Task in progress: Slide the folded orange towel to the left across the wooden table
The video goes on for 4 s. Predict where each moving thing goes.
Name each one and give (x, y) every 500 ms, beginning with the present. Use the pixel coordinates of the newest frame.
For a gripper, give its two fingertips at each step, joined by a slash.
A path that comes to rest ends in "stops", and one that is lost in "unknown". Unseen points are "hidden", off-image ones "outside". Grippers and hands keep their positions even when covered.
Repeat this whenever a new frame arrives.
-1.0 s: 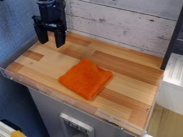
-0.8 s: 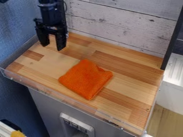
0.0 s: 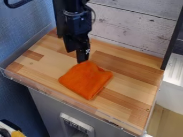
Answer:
folded orange towel: (86, 79) (86, 79) (86, 79) (86, 79) (86, 79) (85, 78) (81, 74) (72, 70) (59, 67)
black robot gripper: (71, 51)/(83, 62) (79, 54)/(86, 63) (85, 55)/(87, 62) (87, 61)/(87, 68) (86, 68)/(86, 74) (84, 74)/(83, 78) (79, 73)/(79, 75) (69, 70)/(70, 72) (54, 69)/(56, 70)

